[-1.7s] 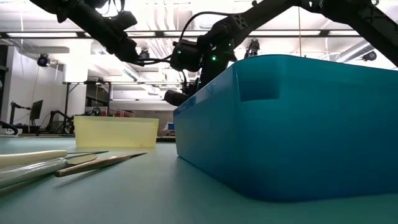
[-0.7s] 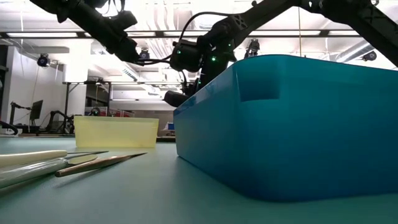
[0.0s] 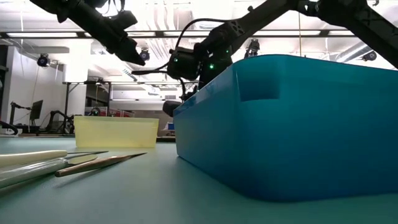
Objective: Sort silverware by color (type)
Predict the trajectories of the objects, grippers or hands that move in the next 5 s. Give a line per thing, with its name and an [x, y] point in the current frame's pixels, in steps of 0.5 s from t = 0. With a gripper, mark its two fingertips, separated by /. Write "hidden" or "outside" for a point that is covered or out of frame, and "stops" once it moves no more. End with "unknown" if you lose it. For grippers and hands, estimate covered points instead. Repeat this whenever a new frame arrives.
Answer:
robot's right gripper: [188, 145]/[203, 146] [197, 152]/[201, 153] [195, 145]/[197, 145] [195, 136]/[195, 136] [193, 134]/[194, 135] [181, 136]/[193, 139] [185, 150]/[194, 151] [191, 154]/[193, 154] [192, 142]/[193, 142] [194, 133]/[194, 133] [199, 136]/[200, 136]

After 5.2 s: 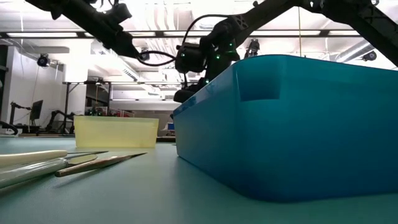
robot's right gripper: [199, 136]/[204, 137] [186, 131]/[200, 132] [189, 146]/[203, 145] [193, 156]/[201, 156] [195, 151]/[197, 151] [195, 140]/[197, 140] [196, 123]/[198, 123] [211, 94]/[212, 94] [270, 93]/[271, 93] [278, 93]/[278, 92] [281, 93]/[282, 93]

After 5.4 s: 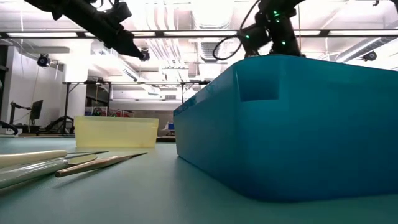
robot's left gripper: [137, 53]/[142, 57] [137, 53]/[142, 56] [137, 53]/[142, 57] [140, 55]/[145, 58] [140, 55]/[145, 59] [140, 55]/[145, 59] [140, 55]/[145, 59] [140, 55]/[145, 59] [139, 58]/[144, 61] [143, 66]/[147, 62] [144, 52]/[149, 38]
robot's right gripper: [303, 93]/[303, 93] [301, 102]/[301, 102] [293, 110]/[293, 110] [286, 113]/[286, 112] [284, 113]/[284, 113] [284, 114]/[284, 114] [281, 115]/[281, 115] [281, 115]/[281, 115] [268, 97]/[269, 97] [243, 68]/[245, 69] [249, 86]/[250, 87]

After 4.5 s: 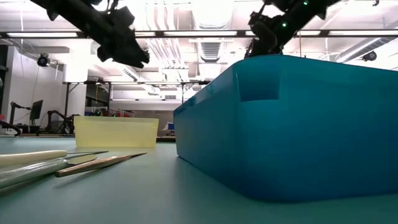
robot's left gripper: [143, 66]/[147, 62] [144, 52]/[149, 38] [133, 44]/[142, 20] [81, 70]/[99, 53] [66, 96]/[87, 86] [63, 102]/[85, 94] [50, 126]/[74, 122] [47, 151]/[70, 153] [51, 156]/[66, 158] [60, 156]/[68, 156] [63, 152]/[64, 152]
robot's right gripper: [243, 68]/[245, 69] [249, 86]/[250, 87] [246, 82]/[247, 82] [238, 62]/[239, 62] stops

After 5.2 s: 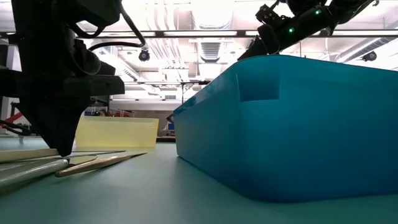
cream-handled knife: [46, 153] [42, 145] [38, 138] [36, 126] [45, 91] [116, 39] [162, 15] [180, 11] [188, 12] stops
robot's left gripper: [63, 152]/[65, 152] [70, 136]/[71, 136] [62, 135]/[63, 135] [40, 125]/[40, 125] [52, 94]/[53, 94] [129, 38]/[130, 37] outside outside outside outside outside
robot's right gripper: [237, 61]/[238, 61] [237, 61]/[238, 61] [237, 61]/[238, 61] [237, 61]/[238, 61] [237, 61]/[238, 61] [237, 61]/[238, 61] [235, 56]/[235, 57] [229, 45]/[229, 48] [223, 15]/[222, 19] outside outside

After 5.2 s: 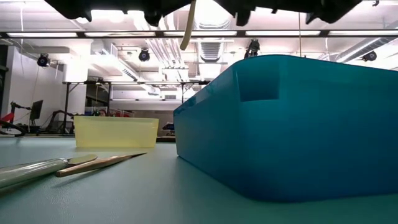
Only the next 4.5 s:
cream-handled knife: [192, 11] [192, 13] [192, 13] [192, 12] [193, 12] [194, 12] [217, 18] [236, 12] [263, 12] [293, 25]
robot's left gripper: outside outside [196, 1]/[196, 0] [196, 1]/[196, 0] [195, 5]/outside [182, 16]/[186, 9] [151, 13]/[158, 16] [139, 23]/[146, 29] [131, 27]/[138, 36] [129, 28]/[137, 37]
robot's right gripper: outside outside outside outside outside outside [202, 12]/[204, 15] [212, 34]/[216, 38] [245, 26]/[253, 30] [276, 69]/[284, 71]

